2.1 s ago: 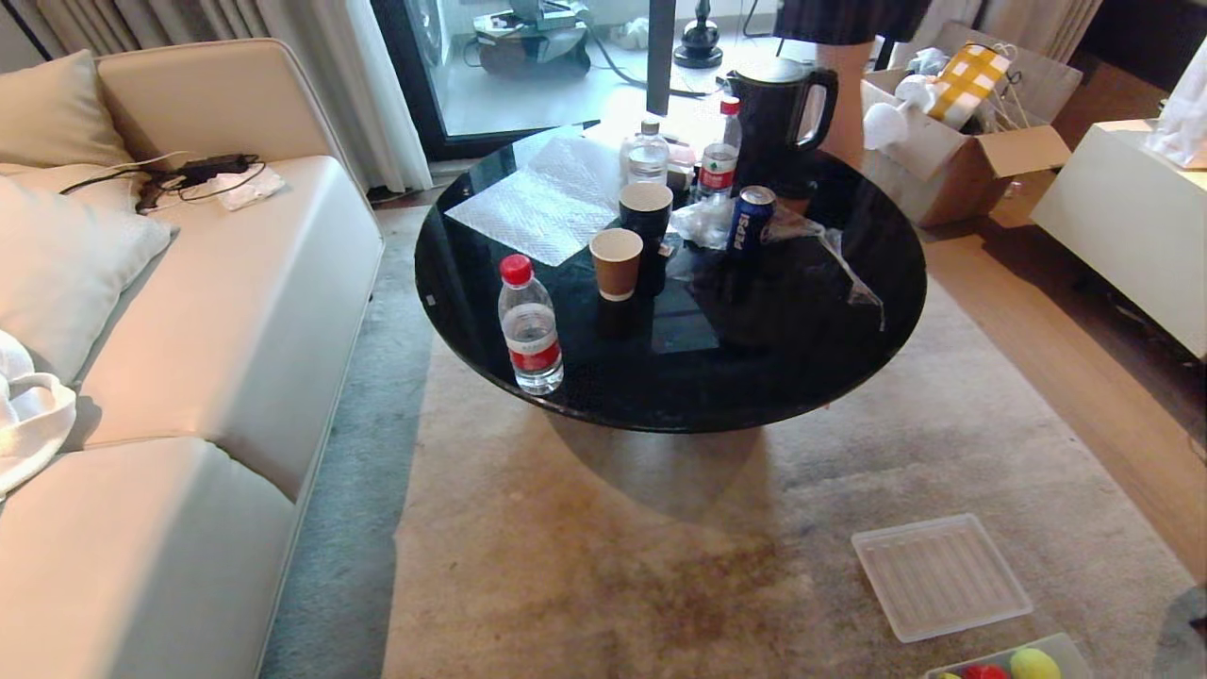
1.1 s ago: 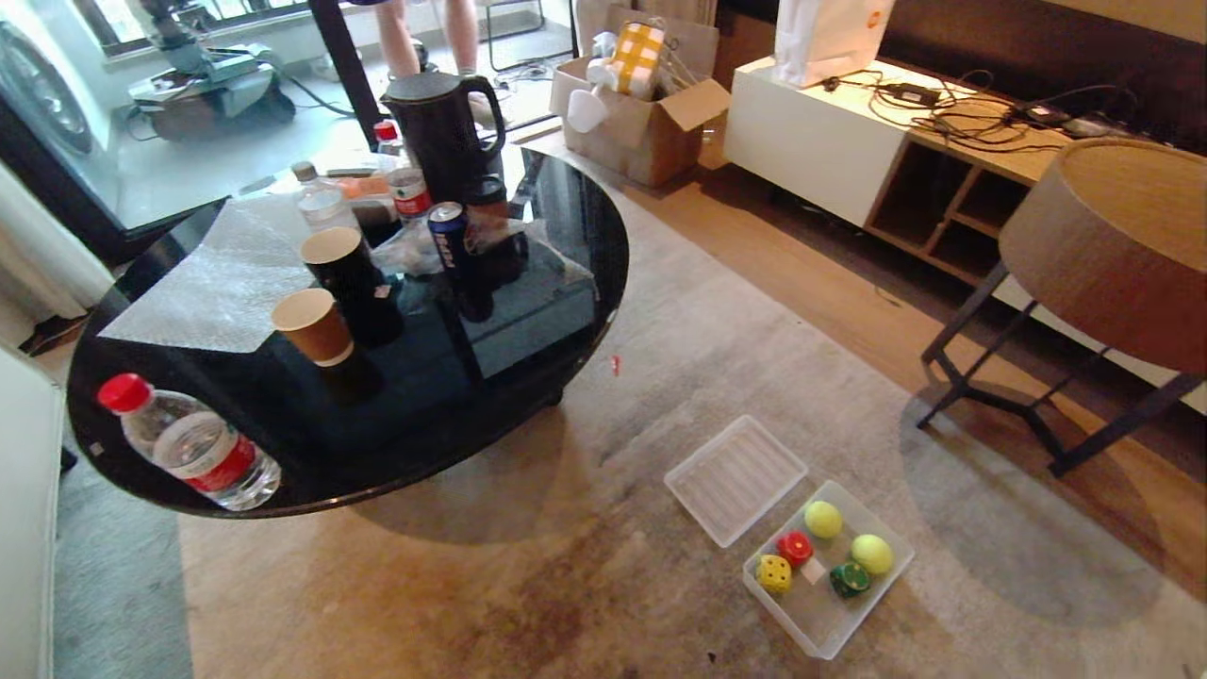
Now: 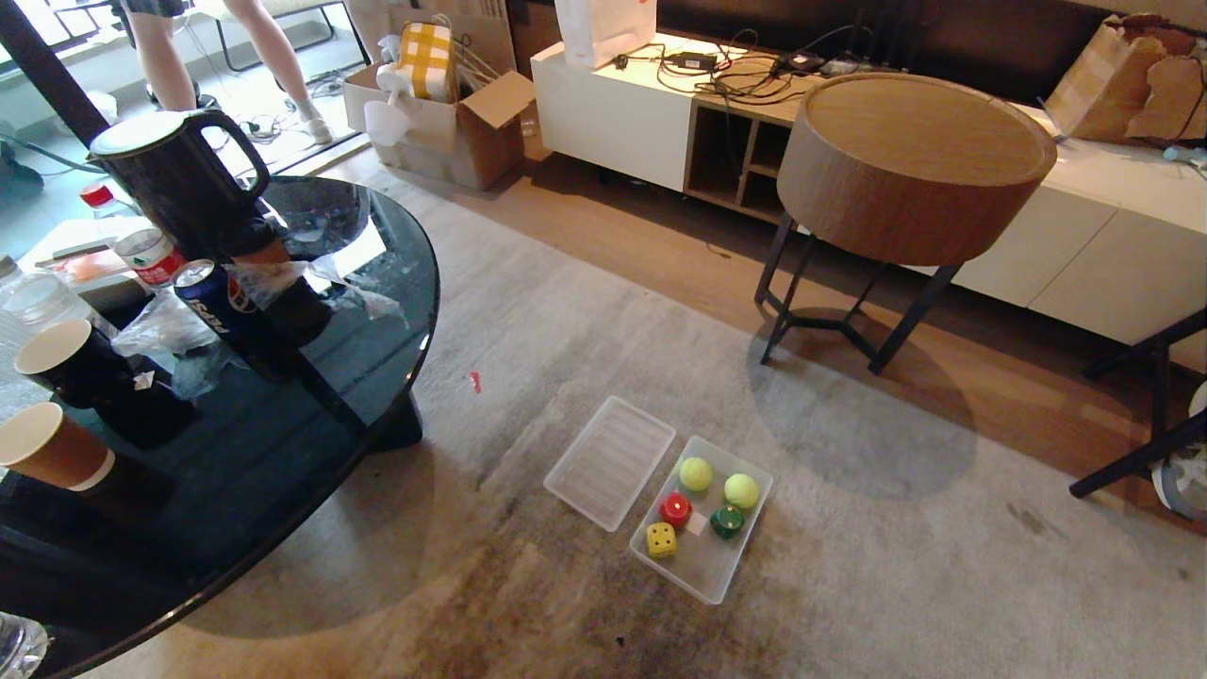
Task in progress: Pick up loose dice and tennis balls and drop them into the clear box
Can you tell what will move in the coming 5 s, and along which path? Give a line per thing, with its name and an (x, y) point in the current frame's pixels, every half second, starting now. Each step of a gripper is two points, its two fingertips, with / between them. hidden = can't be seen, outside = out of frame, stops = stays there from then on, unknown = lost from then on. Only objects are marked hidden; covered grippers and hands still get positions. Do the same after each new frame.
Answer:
wooden die with black pips: hidden hidden hidden hidden hidden hidden hidden hidden hidden (1067, 422) (911, 326)
yellow tennis ball: (696, 473) (698, 447) (700, 421) (705, 392) (710, 366) (716, 339) (724, 315) (730, 300) stops
green die: (726, 521) (729, 495) (732, 470) (738, 446) (745, 422) (752, 399) (760, 378) (768, 366) stops
robot's right gripper: outside outside outside outside outside outside outside outside outside (1032, 421)/(1080, 436) (889, 334)/(919, 350)

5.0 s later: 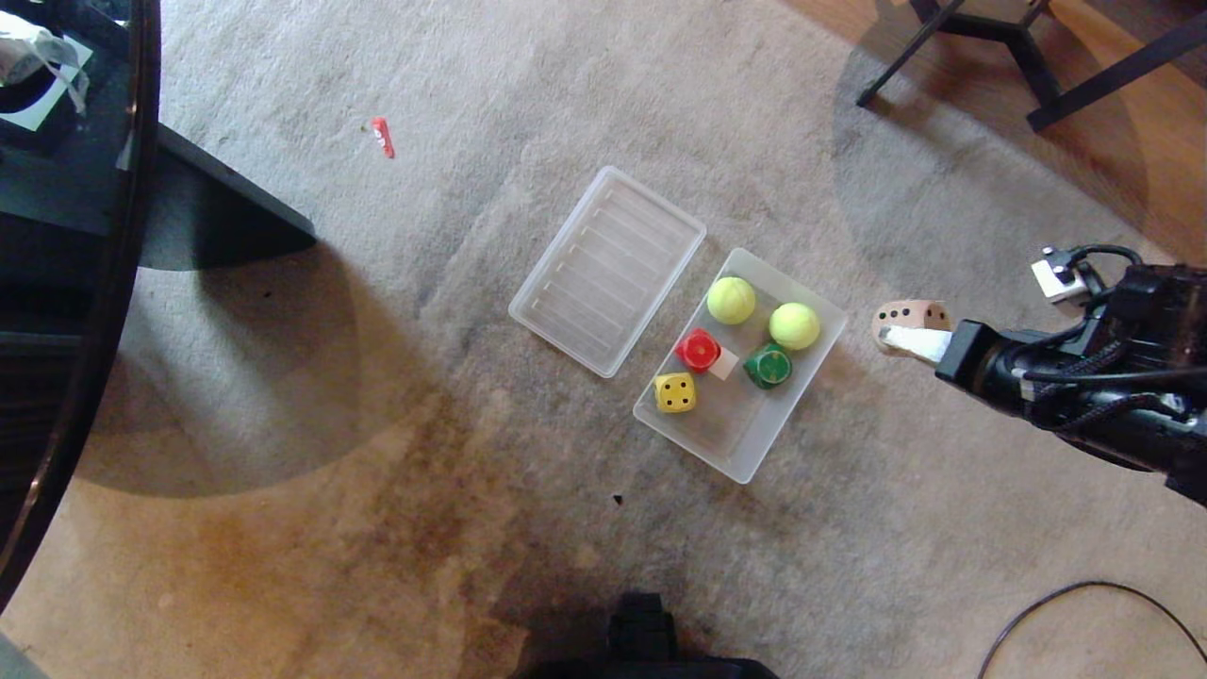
wooden die with black pips: (911, 326) (833, 330) (775, 333) (745, 341) (743, 341) (743, 341) (743, 341) (743, 341) (743, 341) (742, 345) (735, 364)
green die: (768, 366) (768, 366) (768, 366) (766, 373) (766, 373) (766, 373) (766, 373) (766, 373) (766, 373) (764, 377) (756, 395)
robot's right gripper: (889, 334)/(919, 350) (815, 335)/(836, 353) (770, 335)/(793, 353) (764, 334)/(797, 360) (897, 357)/(927, 379) (1122, 559)/(1124, 559) outside outside stops

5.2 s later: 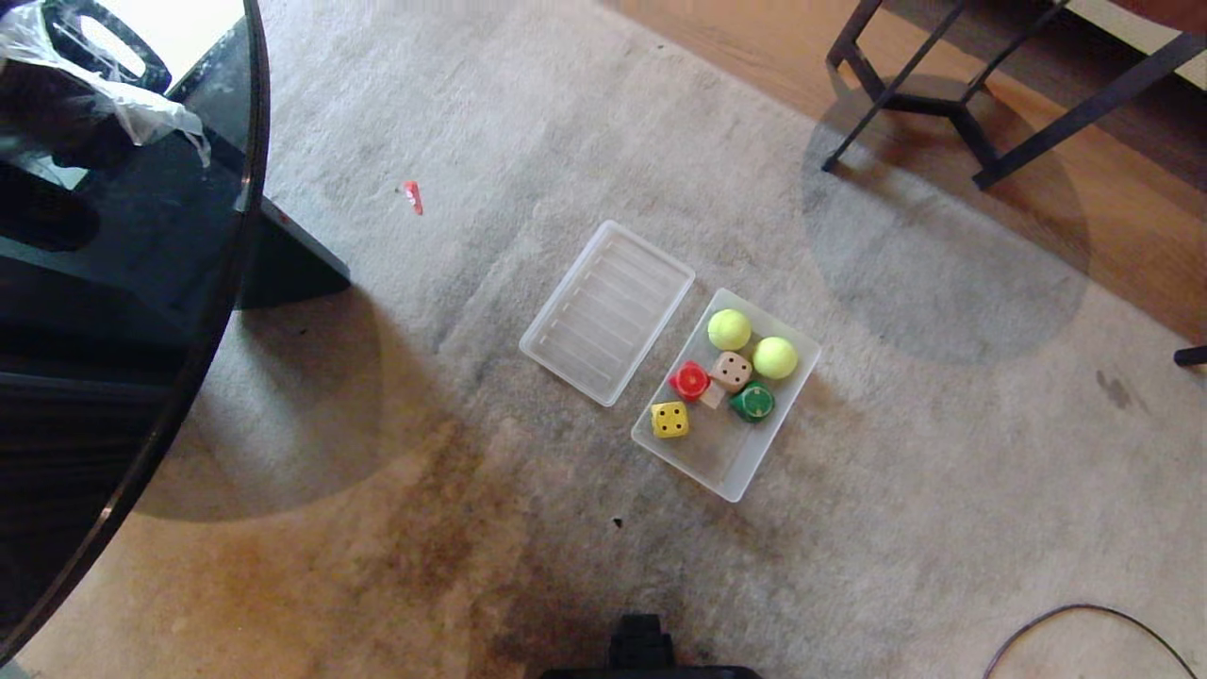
wooden die with black pips: (732, 372) (725, 396) (719, 422) (713, 447) (710, 472) (707, 498) (705, 524) (705, 553) (703, 578) (712, 584) (779, 606)
yellow tennis ball: (728, 330) (721, 357) (715, 384) (709, 411) (706, 438) (703, 466) (701, 494) (700, 522) (700, 548) (708, 552) (778, 573)
green die: (752, 402) (744, 425) (738, 449) (733, 473) (730, 498) (726, 522) (725, 549) (724, 578) (724, 603) (731, 610) (800, 637)

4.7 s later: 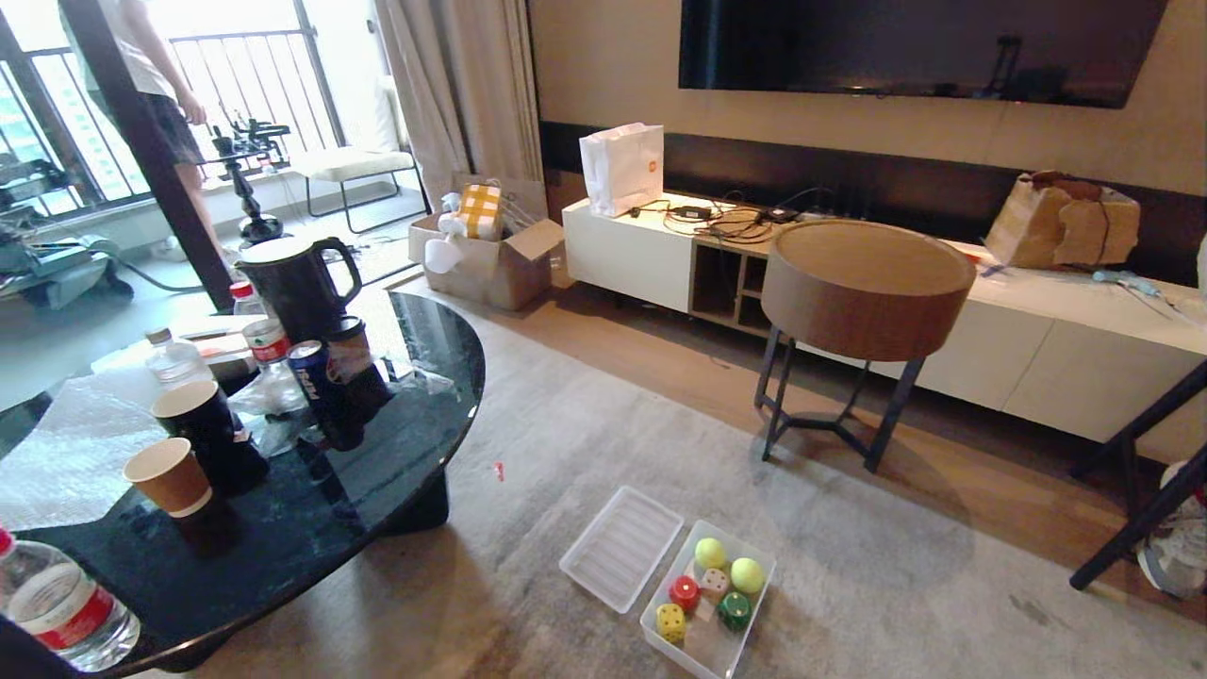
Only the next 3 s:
wooden die with black pips: (715, 585) (813, 619) (926, 677) hidden hidden hidden hidden
yellow tennis ball: (711, 553) (813, 585) (930, 647) hidden hidden hidden hidden
green die: (734, 611) (826, 647) hidden hidden hidden hidden hidden

